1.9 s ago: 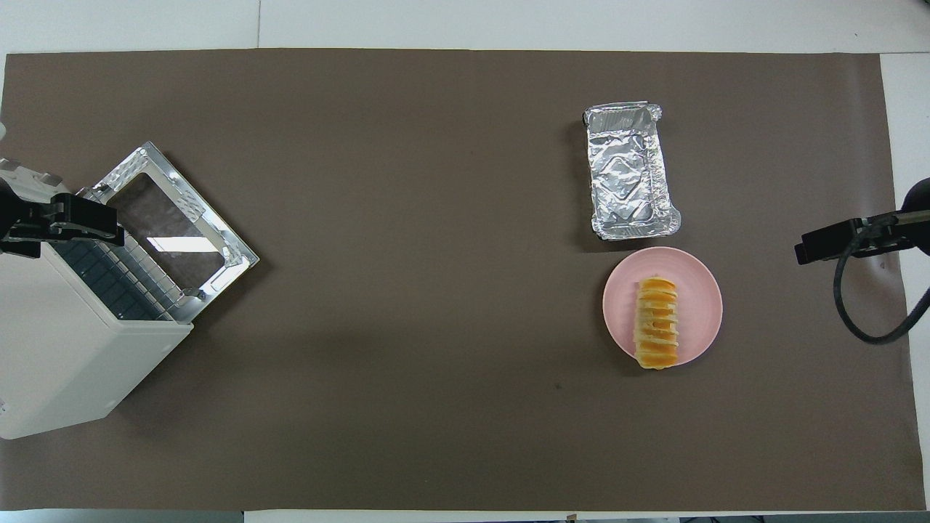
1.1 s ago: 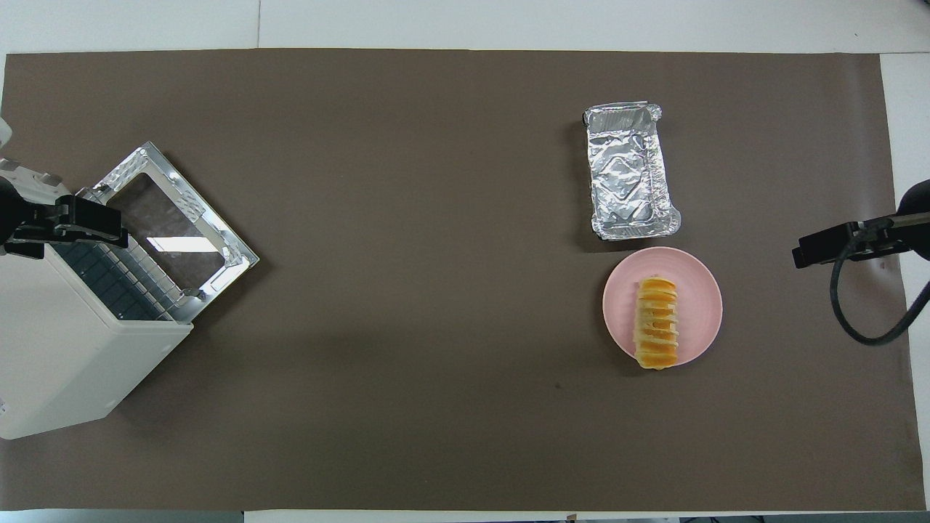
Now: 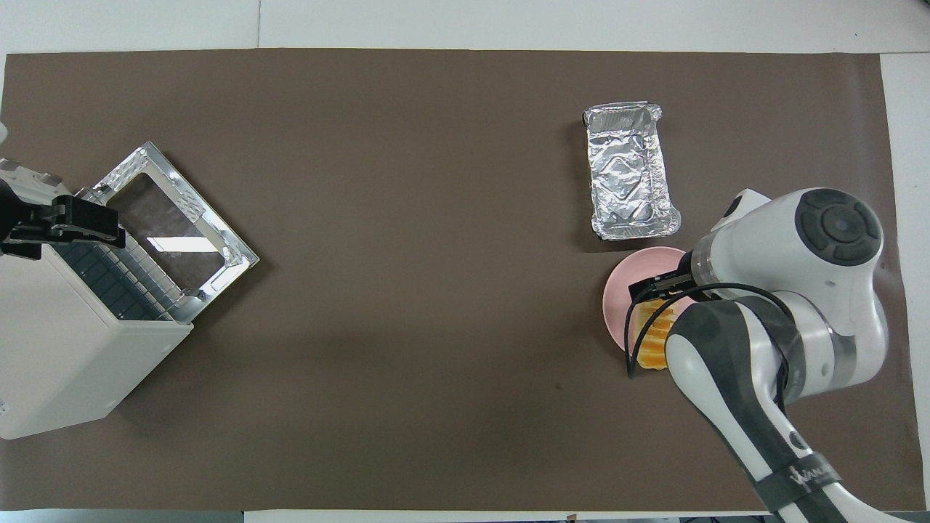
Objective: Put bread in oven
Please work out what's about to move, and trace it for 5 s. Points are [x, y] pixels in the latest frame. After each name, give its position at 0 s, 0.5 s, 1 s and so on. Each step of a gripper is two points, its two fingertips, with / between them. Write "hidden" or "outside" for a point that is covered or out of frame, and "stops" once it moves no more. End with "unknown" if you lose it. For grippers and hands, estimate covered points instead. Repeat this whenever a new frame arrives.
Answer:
ridged golden bread: [657, 323] [657, 323] [657, 323] [654, 324] [669, 308] [672, 251] [642, 197] [625, 173] stops
robot's left gripper: [115, 237]/[35, 248] [115, 237]/[35, 248] [115, 237]/[35, 248] [114, 237]/[35, 248] [114, 237]/[34, 248] [113, 237]/[34, 249] [114, 237]/[35, 248] [114, 235]/[34, 247] [115, 235]/[36, 246] [173, 230]/[97, 239] [261, 208]/[190, 219]
robot's right gripper: [698, 281]/[643, 294] [666, 283]/[616, 299] [672, 281]/[623, 296] [660, 281]/[640, 287] [667, 269]/[662, 270] [686, 201]/[681, 202] [635, 152]/[631, 154] [633, 131]/[629, 132] [649, 135]/[619, 144] [680, 131]/[638, 146] [680, 150]/[651, 164]

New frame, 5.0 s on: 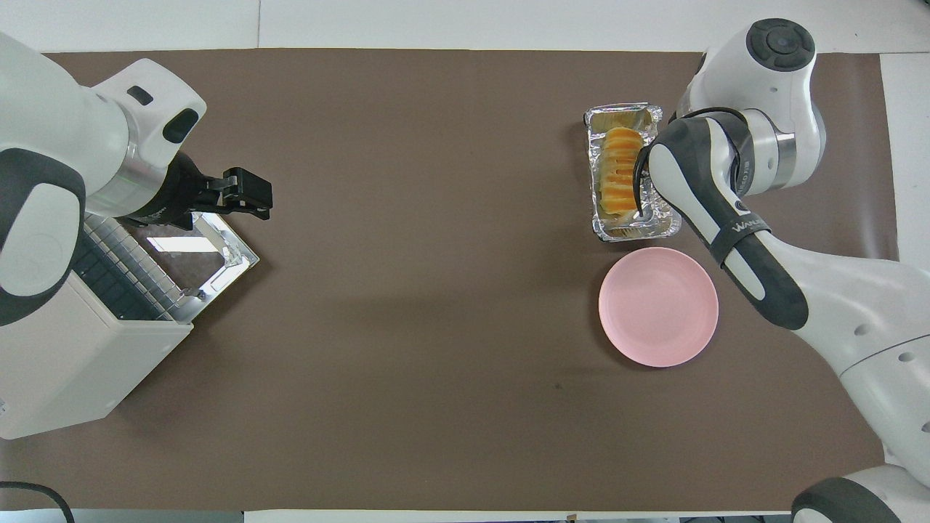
ridged golden bread: [622, 170] [622, 177] [568, 186] [455, 218] [407, 243] [404, 256] [404, 256] [404, 256] [404, 256] [383, 253] [304, 244]
aluminium foil tray: [629, 171] [629, 178] [575, 186] [459, 219] [405, 247] [403, 259] [403, 259] [403, 259] [403, 259] [382, 256] [303, 247]
robot's left gripper: [261, 208]/[190, 219] [265, 207]/[194, 219] [259, 207]/[189, 220] [249, 207]/[179, 221] [241, 205]/[171, 220] [241, 205]/[171, 220] [249, 203]/[180, 217] [374, 209]/[313, 219] [467, 253]/[414, 257] [455, 263]/[427, 266] [413, 258]/[412, 258]
robot's right gripper: [681, 149]/[650, 164] [657, 162]/[656, 163] [631, 171]/[630, 171] [490, 211]/[489, 211] [448, 239]/[447, 239] [443, 249]/[441, 249] [482, 238]/[447, 240] [642, 173]/[583, 181] [735, 184]/[669, 198] [835, 223]/[758, 237] [864, 230]/[786, 240]

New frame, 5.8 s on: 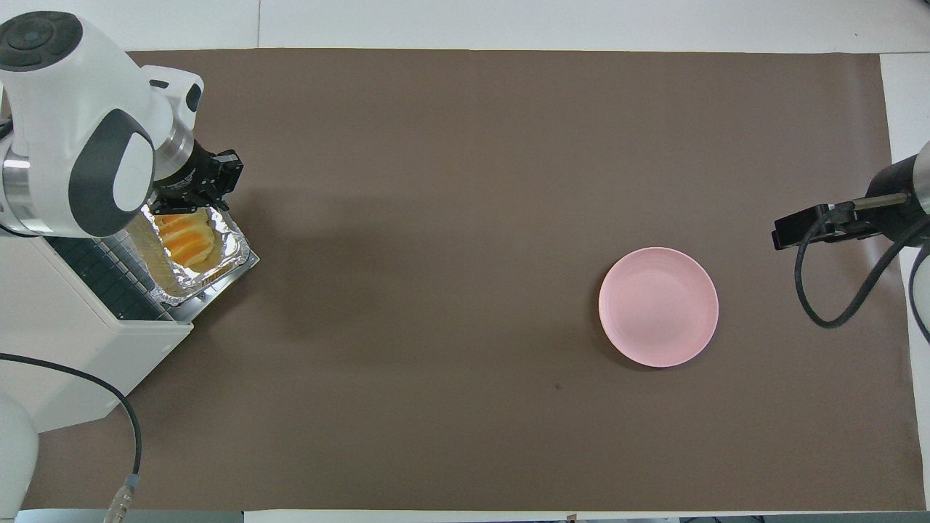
ridged golden bread: [177, 230] [124, 247] [101, 253] [98, 257] [90, 270] [95, 268] [103, 262] stops
aluminium foil tray: [176, 232] [127, 244] [105, 249] [99, 253] [92, 263] [94, 262] [99, 255] stops
robot's left gripper: [220, 203]/[219, 204] [153, 221]/[152, 222] [129, 223]/[128, 224] [122, 233]/[121, 233] [122, 245]/[120, 246] [133, 243]/[116, 252] [117, 200]/[54, 230] [84, 181]/[18, 218] [47, 246]/outside [68, 282]/outside [91, 264]/[12, 275]

